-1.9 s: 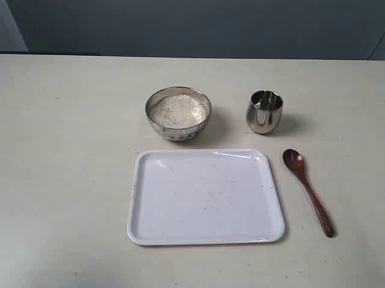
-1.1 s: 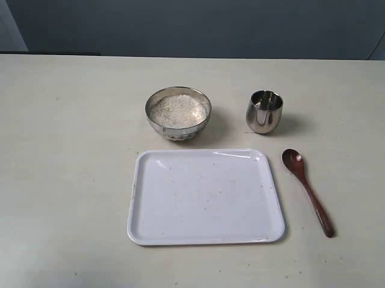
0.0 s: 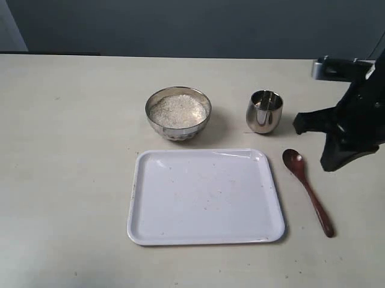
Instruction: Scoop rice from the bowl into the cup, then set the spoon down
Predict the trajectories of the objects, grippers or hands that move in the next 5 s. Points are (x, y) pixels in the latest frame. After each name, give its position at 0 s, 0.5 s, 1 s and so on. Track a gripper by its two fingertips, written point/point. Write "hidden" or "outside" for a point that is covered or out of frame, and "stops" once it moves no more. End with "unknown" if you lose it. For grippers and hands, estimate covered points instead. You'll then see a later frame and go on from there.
dark red wooden spoon: (309, 190) (309, 190) (309, 190) (309, 190) (311, 193) (293, 171) (260, 132) (226, 92) (211, 82) (207, 91) (203, 100)
robot's right gripper: (324, 167)/(326, 167) (311, 192)/(336, 189) (303, 202)/(330, 200) (305, 216)/(331, 213) (314, 217)/(324, 216) (318, 162)/(328, 160) (272, 58)/(280, 51) (235, 91)/(236, 82) (238, 82)/(236, 74) (239, 82)/(236, 74) (236, 82)/(232, 74)

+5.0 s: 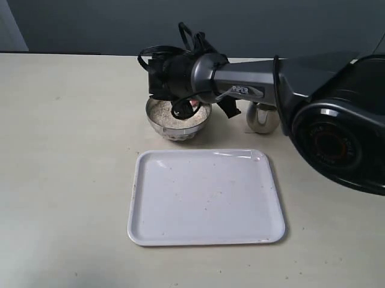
dark red wooden spoon: (203, 100) (202, 104) (202, 108) (205, 107) (209, 106) (210, 106) (211, 103) (207, 103) (204, 101) (205, 97) (210, 93)
robot's right gripper: (236, 82)/(232, 74) (229, 93)/(225, 86) (228, 101)/(224, 93) (226, 104)/(222, 96) (230, 106)/(227, 99) (229, 106)/(226, 98) (237, 103)/(235, 95) (232, 104)/(231, 96) (231, 109)/(231, 101) (232, 107)/(233, 99) (234, 102)/(235, 95)

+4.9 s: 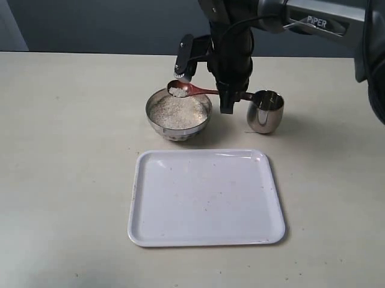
dark red wooden spoon: (209, 92) (213, 95) (220, 96) (226, 91) (227, 93) (238, 98) (254, 95) (276, 95) (294, 96) (309, 98) (314, 94)
robot's right gripper: (234, 102)/(236, 94) (235, 110)/(236, 102) (244, 105)/(246, 98) (250, 103)/(252, 96) (248, 105)/(250, 97) (263, 113)/(265, 106) (278, 112)/(280, 105) (299, 109)/(303, 102) (314, 107)/(318, 100) (333, 114)/(337, 107) (338, 111)/(343, 104)

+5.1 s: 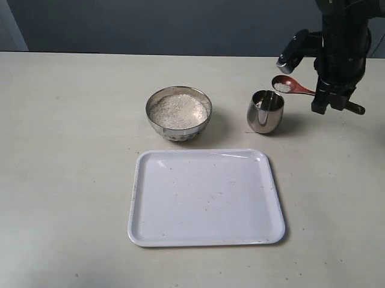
dark red wooden spoon: (315, 94) (311, 92) (311, 92) (312, 92) (311, 91) (304, 90) (305, 90) (305, 90) (304, 93) (309, 103) (308, 100)
robot's right gripper: (337, 110)/(341, 103) (334, 109)/(339, 101) (334, 109)/(339, 101) (335, 108)/(339, 101) (332, 108)/(336, 100) (328, 106)/(333, 99) (328, 106)/(333, 99) (328, 106)/(333, 98) (326, 107)/(331, 100) (332, 119)/(337, 112) (332, 116)/(336, 108)

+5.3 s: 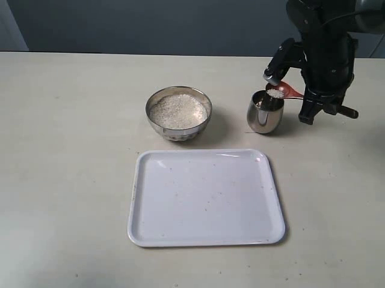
robot's right gripper: (333, 115)/(337, 107) (334, 114)/(338, 106) (335, 113)/(339, 105) (329, 111)/(334, 102) (326, 111)/(330, 102) (337, 115)/(341, 106) (336, 118)/(340, 109) (337, 115)/(341, 106) (332, 110)/(335, 101) (330, 110)/(334, 100) (331, 107)/(335, 98)

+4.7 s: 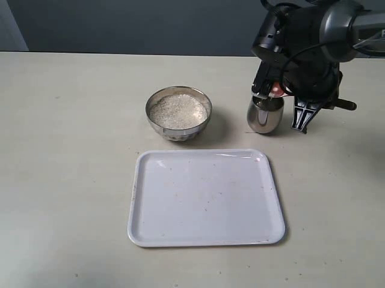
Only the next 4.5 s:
dark red wooden spoon: (305, 95) (307, 95) (312, 101) (305, 98) (301, 98) (273, 118) (238, 149) (208, 179) (203, 187) (199, 195)
robot's right gripper: (331, 109)/(334, 100) (332, 110)/(336, 101) (338, 115)/(342, 105) (327, 111)/(330, 101) (328, 108)/(332, 99) (303, 134)/(310, 126) (229, 174)/(234, 168) (228, 201)/(232, 194) (221, 214)/(225, 206) (220, 214)/(228, 201)

